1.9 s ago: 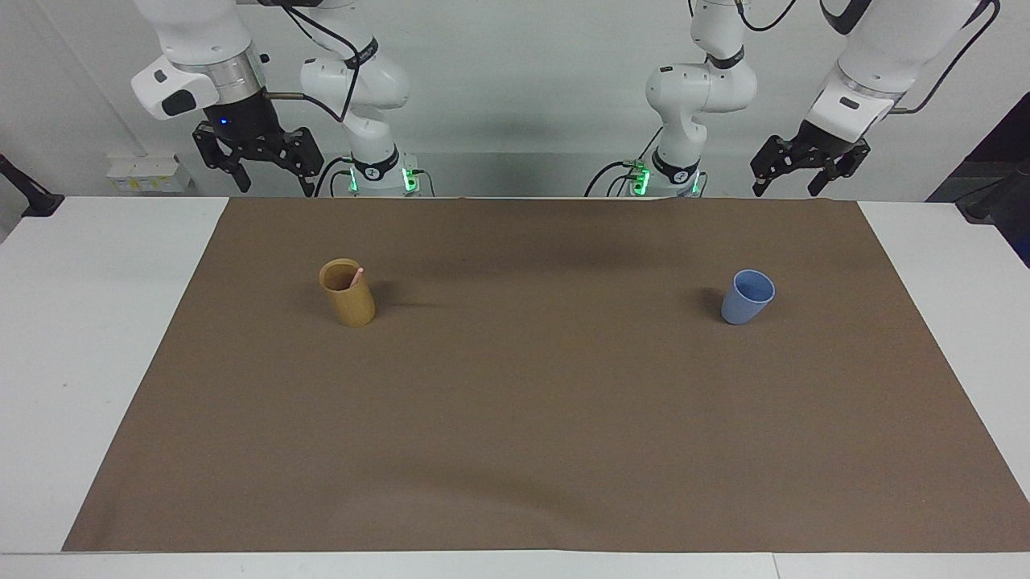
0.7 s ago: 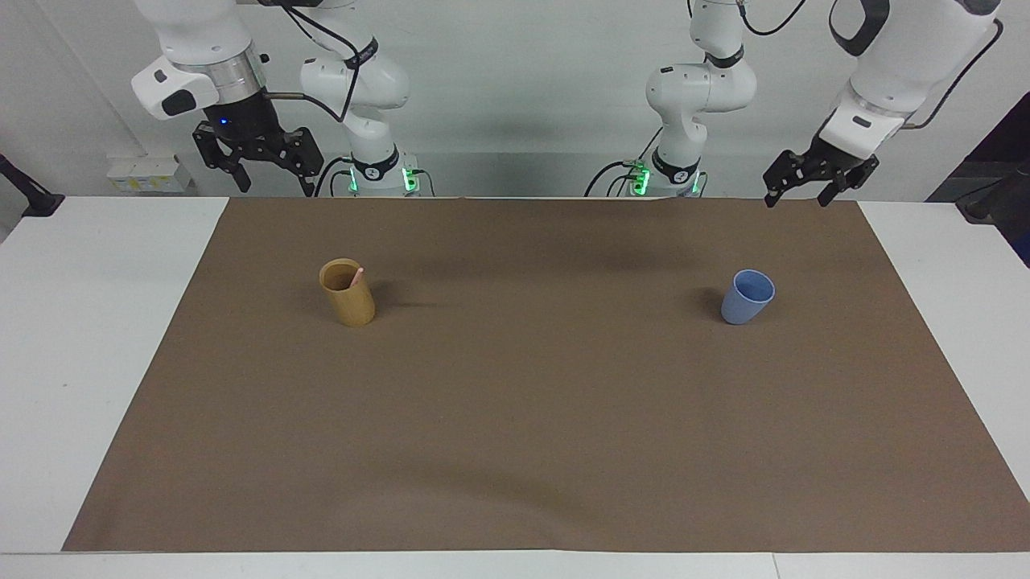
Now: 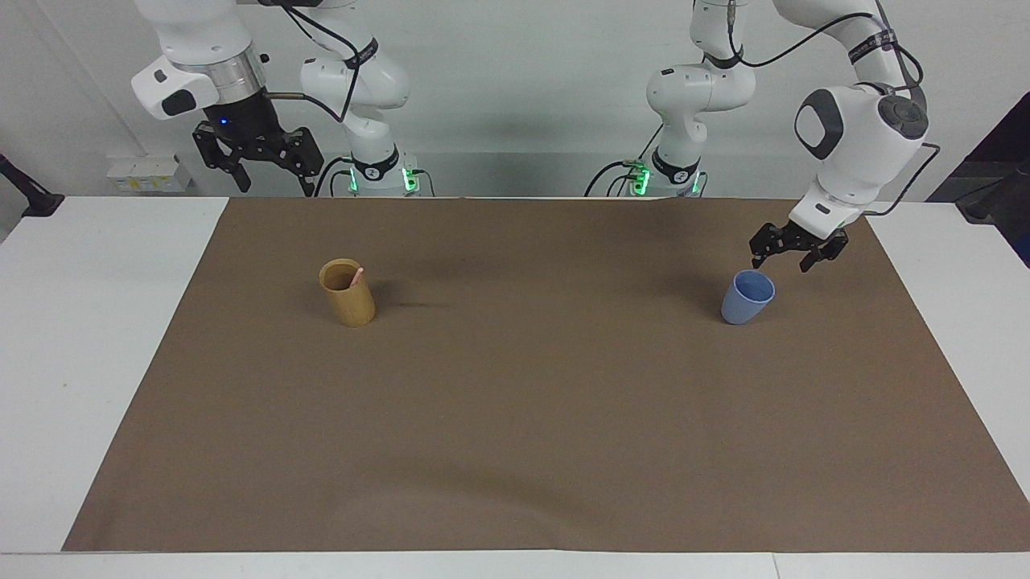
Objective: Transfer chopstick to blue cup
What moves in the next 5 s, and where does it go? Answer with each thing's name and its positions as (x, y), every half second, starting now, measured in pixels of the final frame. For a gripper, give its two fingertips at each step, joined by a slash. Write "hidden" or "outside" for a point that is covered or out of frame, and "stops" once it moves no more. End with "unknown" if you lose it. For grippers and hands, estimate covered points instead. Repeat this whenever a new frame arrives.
blue cup: (747, 298) (747, 297) (747, 293) (740, 299) (638, 296) (568, 285) (567, 295) stops
robot's left gripper: (757, 266)/(802, 268) (755, 284)/(791, 287) (772, 288)/(776, 288) (765, 293)/(768, 293) (647, 285)/(650, 285) (582, 282)/(585, 282) (584, 289)/(587, 288) (573, 288)/(599, 287) (587, 278)/(633, 275) (681, 244)/(732, 240) (754, 233)/(803, 228)

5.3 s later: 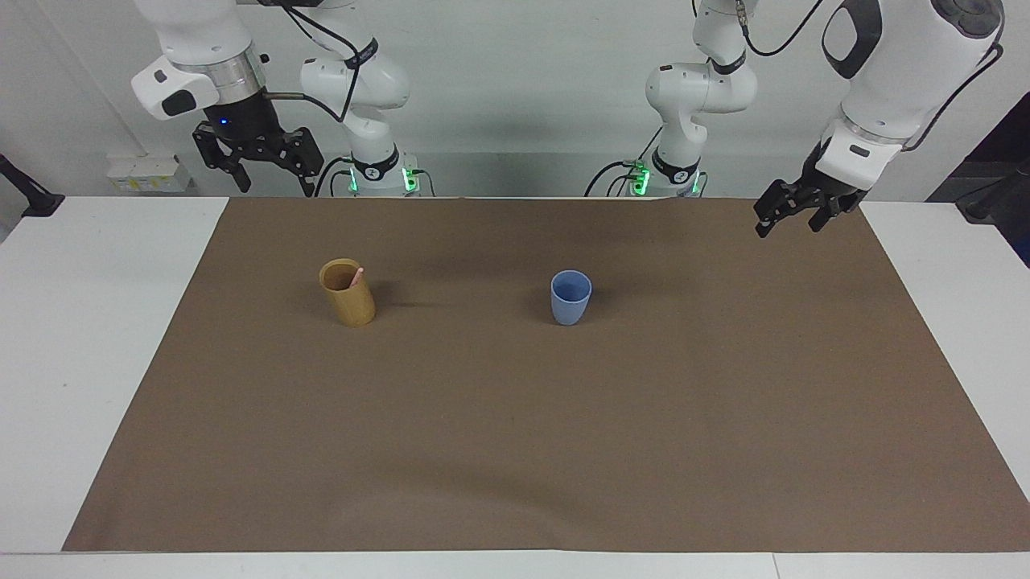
robot's left gripper: (763, 233)/(813, 227) (762, 230)/(813, 226) (777, 226)/(827, 221) stops
robot's right gripper: (247, 187)/(307, 192) (247, 187)/(307, 192) (247, 187)/(307, 192) (247, 187)/(307, 192) (247, 187)/(307, 192) (247, 187)/(307, 192) (247, 187)/(307, 192) (247, 187)/(307, 192) (248, 187)/(308, 192) (246, 185)/(306, 190) (266, 230)/(322, 234)

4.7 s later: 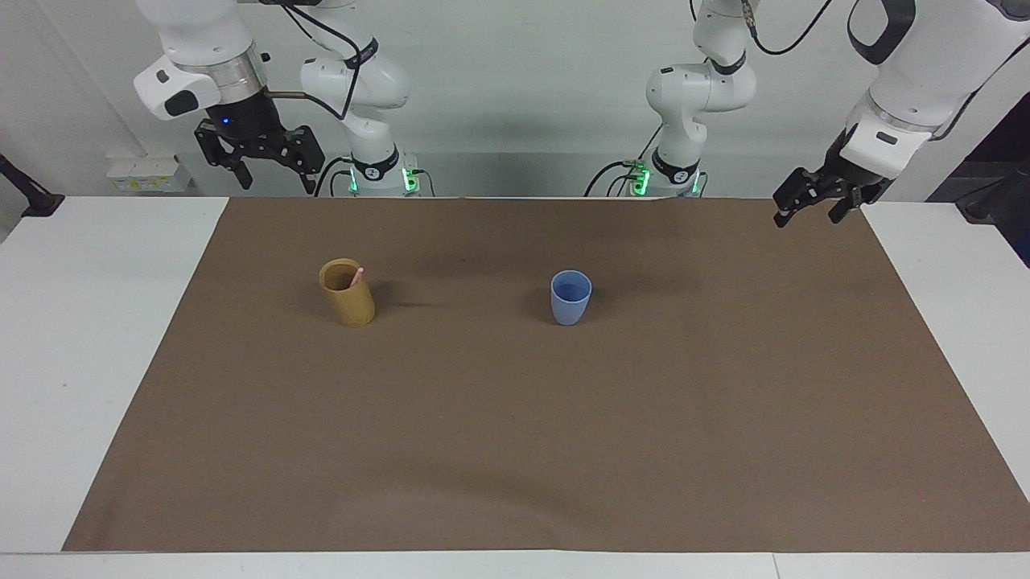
pink chopstick: (352, 289) (352, 289) (353, 289) (359, 284) (362, 282) (357, 274) (354, 268) (340, 239) (357, 217) (423, 210) (480, 197)
tan wooden cup: (348, 293) (348, 293) (348, 292) (358, 282) (362, 277) (353, 280) stops
robot's right gripper: (240, 201)/(299, 206) (304, 250)/(359, 251) (347, 272)/(381, 271) (354, 274)/(366, 274) (355, 272)/(360, 272) (346, 261)/(351, 261) (342, 256)/(347, 256) (318, 206)/(324, 206) (352, 199)/(358, 199) (428, 181)/(434, 180) (519, 169)/(525, 168)

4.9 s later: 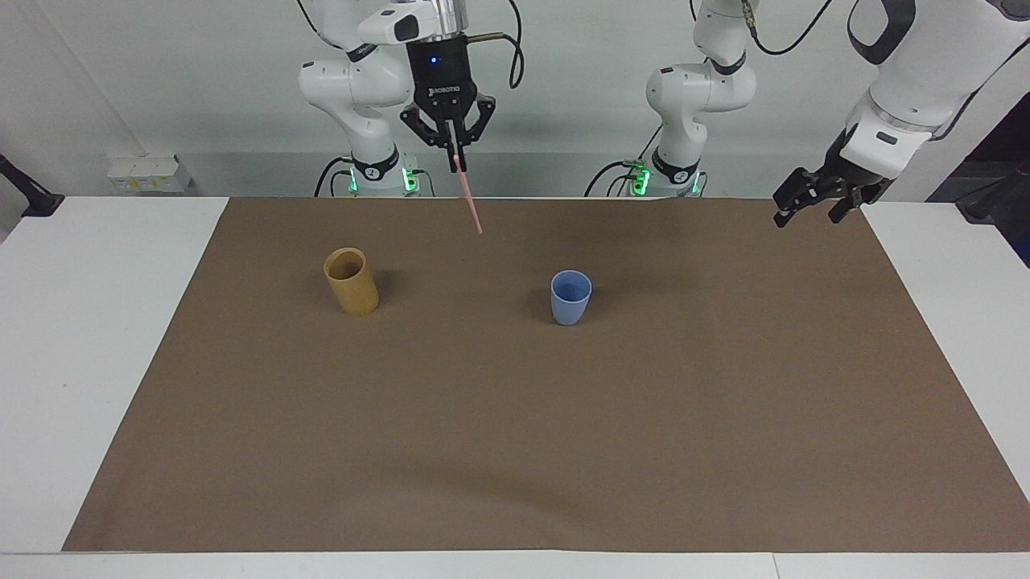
pink chopstick: (468, 196) (543, 202) (581, 246) (574, 256) (572, 272) (575, 295) stops
robot's right gripper: (506, 165)/(512, 164) (576, 207)/(582, 206) (583, 224)/(588, 223) (576, 239)/(581, 238) (572, 249)/(579, 247) (553, 249)/(595, 239) (510, 238)/(562, 235) (422, 212)/(477, 217) (391, 220)/(446, 225) (361, 226)/(416, 231) (315, 214)/(370, 222)

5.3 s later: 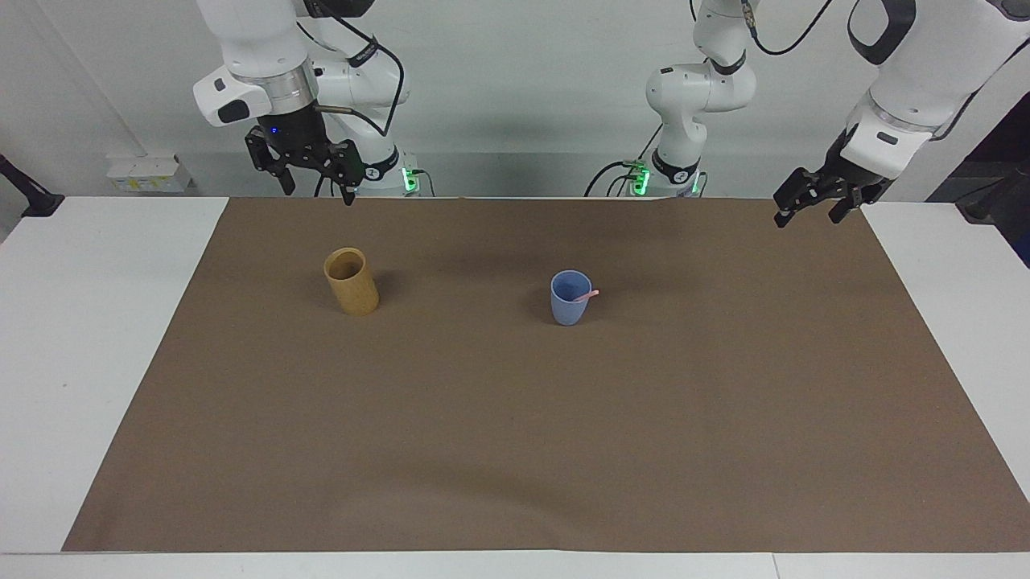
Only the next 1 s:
robot's right gripper: (294, 193)/(350, 203) (274, 175)/(330, 186) (274, 179)/(332, 187)

